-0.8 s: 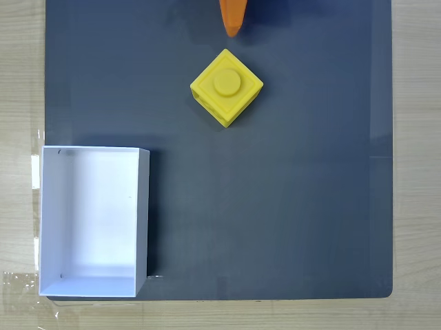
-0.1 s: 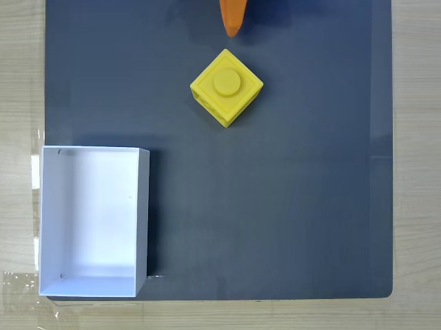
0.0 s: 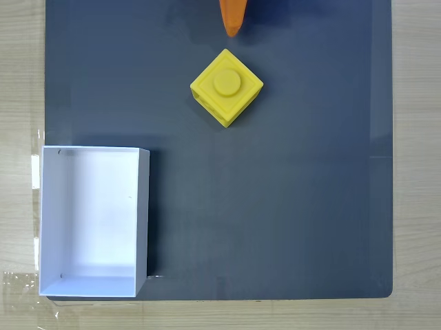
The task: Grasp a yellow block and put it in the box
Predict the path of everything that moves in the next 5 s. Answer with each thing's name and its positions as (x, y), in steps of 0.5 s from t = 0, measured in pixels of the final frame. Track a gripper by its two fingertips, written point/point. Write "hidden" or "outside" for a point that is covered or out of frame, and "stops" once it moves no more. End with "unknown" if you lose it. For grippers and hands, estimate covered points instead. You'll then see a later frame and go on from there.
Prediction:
yellow block: (227, 88) (227, 88) (227, 88) (227, 88) (227, 88) (227, 88) (230, 90) (255, 140) (165, 257) (54, 285) (50, 259)
gripper: (230, 34)/(231, 35) (236, 52)/(237, 53) (248, 84)/(250, 86) (219, 59)/(240, 87) (194, 51)/(250, 103) (202, 69)/(253, 113) (203, 79)/(226, 98) (232, 122)/(254, 142) (216, 240)/(226, 274) (42, 256)/(12, 289) (59, 227)/(39, 254)

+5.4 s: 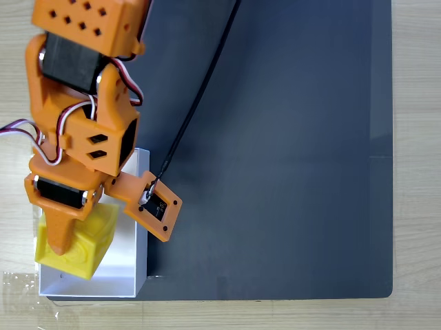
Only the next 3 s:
yellow block: (77, 239) (76, 250) (78, 248) (79, 244) stops
gripper: (82, 218)/(68, 244) (84, 217)/(66, 257) (104, 204)/(83, 263) (104, 228)/(88, 263) (155, 162)/(154, 163) (233, 19)/(233, 19) (225, 54)/(226, 55)

